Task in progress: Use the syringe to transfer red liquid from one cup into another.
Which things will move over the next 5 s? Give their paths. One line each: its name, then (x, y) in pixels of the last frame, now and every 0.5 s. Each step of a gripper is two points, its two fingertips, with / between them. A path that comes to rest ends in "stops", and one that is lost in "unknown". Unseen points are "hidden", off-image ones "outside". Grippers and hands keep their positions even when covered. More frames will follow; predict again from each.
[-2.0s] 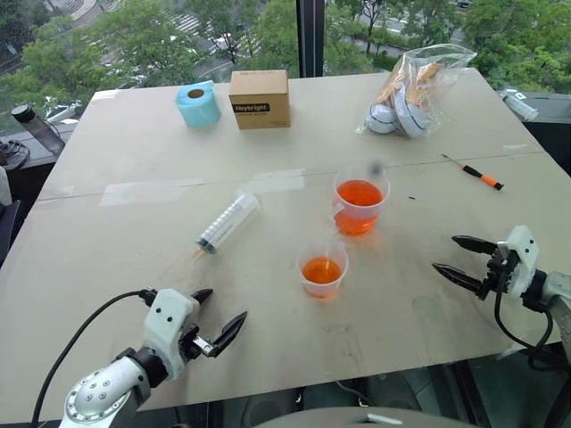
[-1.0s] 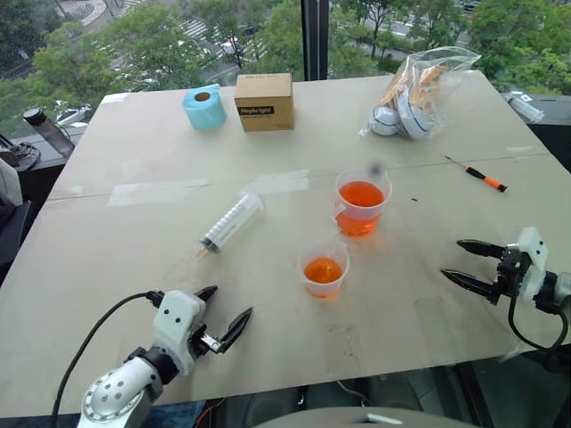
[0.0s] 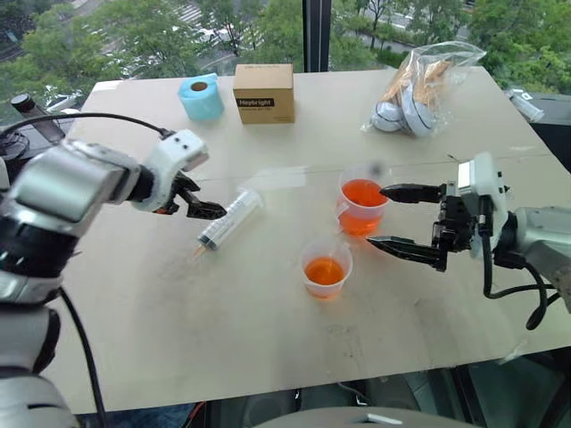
clear plastic syringe: (230, 219) (225, 218) (225, 207) (264, 155) (343, 68) (377, 149) (375, 150) (371, 150) (370, 147) (368, 144) (369, 138)
left gripper: (200, 189)/(227, 212) (226, 193)/(247, 215) (235, 186)/(249, 206) (271, 131)/(287, 150) (349, 37)/(365, 53) (378, 124)/(398, 146) (375, 126)/(394, 148) (371, 129)/(391, 151) (368, 127)/(388, 147) (366, 125)/(385, 144) (365, 121)/(385, 139)
right gripper: (379, 191)/(367, 239) (374, 187)/(358, 236) (374, 174)/(355, 221) (391, 151)/(370, 196) (447, 75)/(414, 108) (455, 44)/(419, 71) (399, 94)/(371, 116) (387, 109)/(371, 124) (385, 99)/(370, 113) (384, 90)/(368, 103) (396, 72)/(377, 84)

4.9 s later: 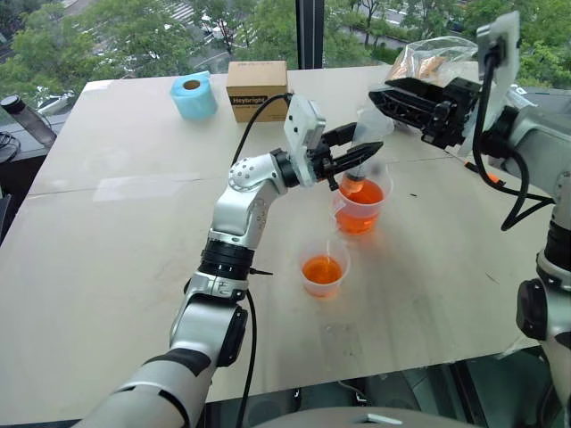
clear plastic syringe: (368, 142) (374, 123) (376, 96) (358, 128) (344, 177) (344, 199) (345, 210) (345, 215) (348, 201) (347, 189) (351, 186)
left gripper: (364, 124)/(384, 143) (371, 107)/(391, 127) (373, 79)/(395, 102) (355, 112)/(377, 138) (342, 160)/(362, 188) (344, 182)/(361, 210) (346, 189)/(362, 216) (349, 190)/(365, 216) (348, 173)/(366, 199) (344, 157)/(365, 184) (340, 138)/(361, 178)
right gripper: (385, 82)/(368, 94) (441, 34)/(410, 44) (465, 6)/(445, 10) (463, 2)/(452, 6) (429, 42)/(419, 49) (378, 123)/(369, 130) (366, 161)/(359, 168) (367, 175)/(359, 182) (383, 190)/(377, 212) (343, 202)/(327, 223) (340, 202)/(326, 213)

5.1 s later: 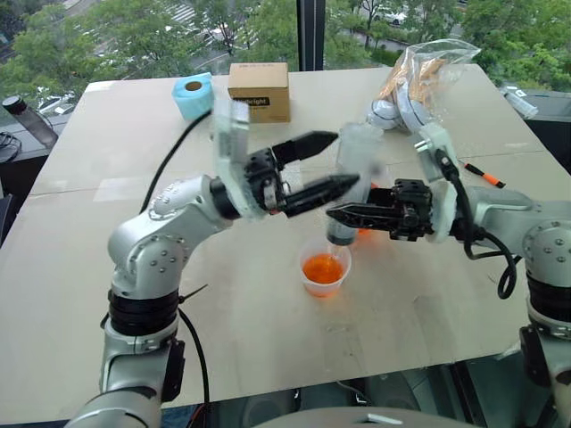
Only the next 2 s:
clear plastic syringe: (352, 185) (464, 189) (420, 215) stops
left gripper: (339, 135)/(360, 177) (250, 161)/(279, 191) (214, 213)/(248, 239) (215, 256)/(249, 283) (214, 282)/(247, 309)
right gripper: (339, 202)/(326, 211) (453, 195)/(443, 206) (443, 210)/(420, 229) (472, 245)/(455, 272) (486, 262)/(468, 292)

